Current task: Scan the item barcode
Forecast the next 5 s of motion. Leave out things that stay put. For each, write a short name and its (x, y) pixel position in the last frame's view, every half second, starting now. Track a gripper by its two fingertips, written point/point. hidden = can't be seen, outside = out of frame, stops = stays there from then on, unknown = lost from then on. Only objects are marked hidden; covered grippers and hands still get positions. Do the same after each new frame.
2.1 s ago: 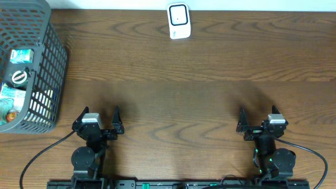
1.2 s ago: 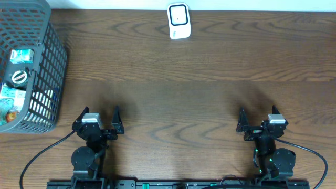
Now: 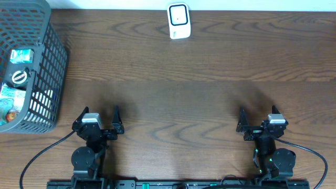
white snack bag with blue edges: (24, 100) (24, 100) (24, 100) (24, 100) (24, 100) (24, 100) (24, 99) (23, 87) (24, 65) (31, 64) (32, 65)
crinkled teal pouch: (4, 109) hidden hidden hidden (4, 109) hidden hidden (6, 110) (10, 106) (10, 106) hidden
robot's left gripper: (89, 108)/(116, 107) (94, 107)/(119, 105) (82, 94)/(107, 103) (87, 44)/(119, 52) outside (5, 90)/(21, 66) (27, 107)/(42, 88) (33, 103)/(34, 102) outside outside/(9, 45) (28, 80)/(37, 58)

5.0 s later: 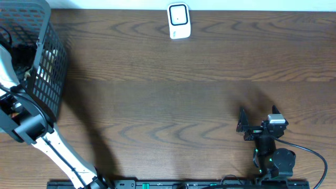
white snack bag with blue edges: (32, 65) (32, 65) (20, 53) (33, 32) (106, 41) (175, 74) (185, 83) (184, 83) (184, 82) (183, 81) (182, 80)
robot's left gripper: (27, 81)/(36, 59) (39, 73)/(42, 64) (19, 64)/(19, 63) outside (125, 16)/(127, 16) (185, 68)/(187, 68) (168, 43)/(172, 43) (180, 87)/(181, 87) (184, 83)/(185, 83) (183, 72)/(184, 72) (171, 62)/(174, 62)

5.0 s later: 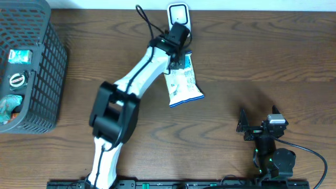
robot's left gripper: (171, 62)/(174, 62) (191, 88)/(193, 88) (191, 94)/(193, 95) (180, 63)/(190, 65) (179, 78)/(189, 81) (120, 46)/(151, 48) (87, 42)/(119, 35) outside outside/(7, 83) outside/(18, 101) outside/(22, 108)

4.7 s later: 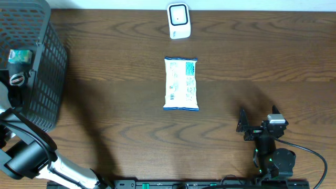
crinkled teal pouch: hidden hidden hidden (30, 12) (93, 37) (143, 66) (150, 75) stops
robot's left gripper: outside/(14, 104) outside/(17, 107) (1, 104)/(2, 104) outside (115, 43)/(117, 42) (147, 65)/(148, 65) (145, 73)/(156, 72) (86, 4)/outside outside (7, 121)/(21, 102) (17, 119)/(19, 117)

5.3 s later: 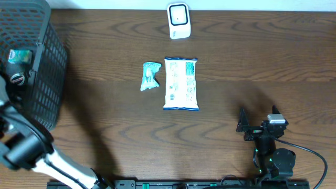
orange tissue pack: hidden hidden (105, 45) (126, 66) (134, 72) stops
robot's left gripper: (10, 109)/(11, 108) outside (110, 41)/(112, 41) (128, 64)/(131, 65) (129, 63)/(136, 65) outside outside/(2, 18) (13, 57)/(26, 42) (17, 63)/(29, 49) (23, 57)/(24, 56) outside

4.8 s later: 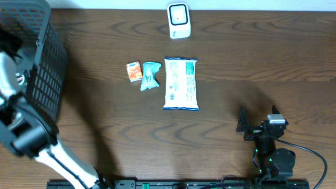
teal tissue pack: hidden hidden hidden (127, 82) (130, 86) (132, 89) stops
robot's left gripper: (9, 45)/(10, 44) (35, 19)/(36, 18) (110, 73)/(111, 72) (133, 83)/(134, 82) (131, 86)/(132, 86) (129, 90)/(134, 84) (96, 32)/(107, 20) outside outside outside/(27, 73) (2, 79)/(30, 74)

